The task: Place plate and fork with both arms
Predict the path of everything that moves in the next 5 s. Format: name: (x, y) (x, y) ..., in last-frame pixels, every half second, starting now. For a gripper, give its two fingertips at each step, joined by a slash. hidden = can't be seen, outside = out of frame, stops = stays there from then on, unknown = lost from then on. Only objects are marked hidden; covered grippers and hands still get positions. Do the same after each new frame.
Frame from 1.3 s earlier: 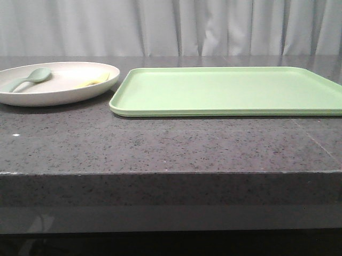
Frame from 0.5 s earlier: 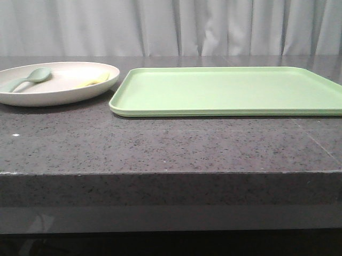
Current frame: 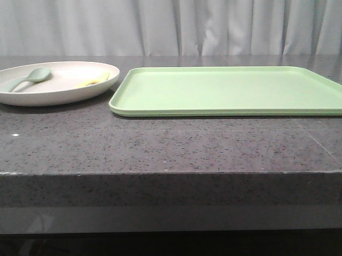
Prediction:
pale pink plate: (55, 84) (55, 84) (55, 84) (55, 84) (55, 84) (55, 84) (55, 84) (55, 84) (57, 83) (91, 75) (144, 62)
yellow plastic fork: (93, 82) (93, 82) (93, 82) (93, 82) (93, 82) (93, 82) (93, 82) (93, 82) (95, 81) (128, 73) (177, 61)
pale green spoon: (27, 79) (27, 79) (27, 79) (27, 79) (27, 79) (27, 79) (27, 79) (27, 79) (29, 79) (62, 70) (111, 57)
robot's left gripper: outside outside outside outside outside outside outside outside outside/(5, 84) (1, 82)/(3, 81) (42, 43)/(43, 42)

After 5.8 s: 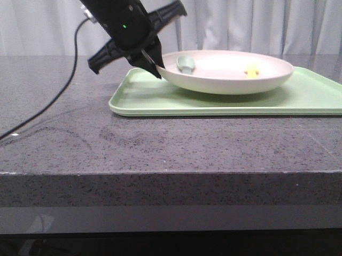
pale pink plate: (225, 72) (231, 83) stops
yellow plastic fork: (252, 73) (258, 84) stops
pale green spoon: (186, 66) (191, 77) stops
robot's left gripper: (160, 72)/(162, 71) (167, 86)/(178, 79) (115, 49)/(135, 48) outside outside outside outside outside outside stops
robot's right gripper: outside outside outside outside outside outside outside (270, 35)/(288, 38) (257, 52)/(274, 53) (255, 72)/(273, 73) (256, 73)/(273, 75)

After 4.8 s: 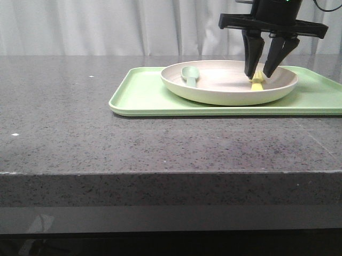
yellow plastic fork: (257, 83) (256, 83) (256, 82) (256, 80) (285, 43) (323, 48) (330, 74) (322, 89) (321, 92) stops
robot's right gripper: (258, 71)/(276, 73) (255, 77)/(272, 79) (254, 83)/(271, 85) (257, 83)/(263, 84) (268, 39)/(274, 40) (339, 56)/outside outside (321, 85)/(326, 88) (325, 82)/outside outside outside

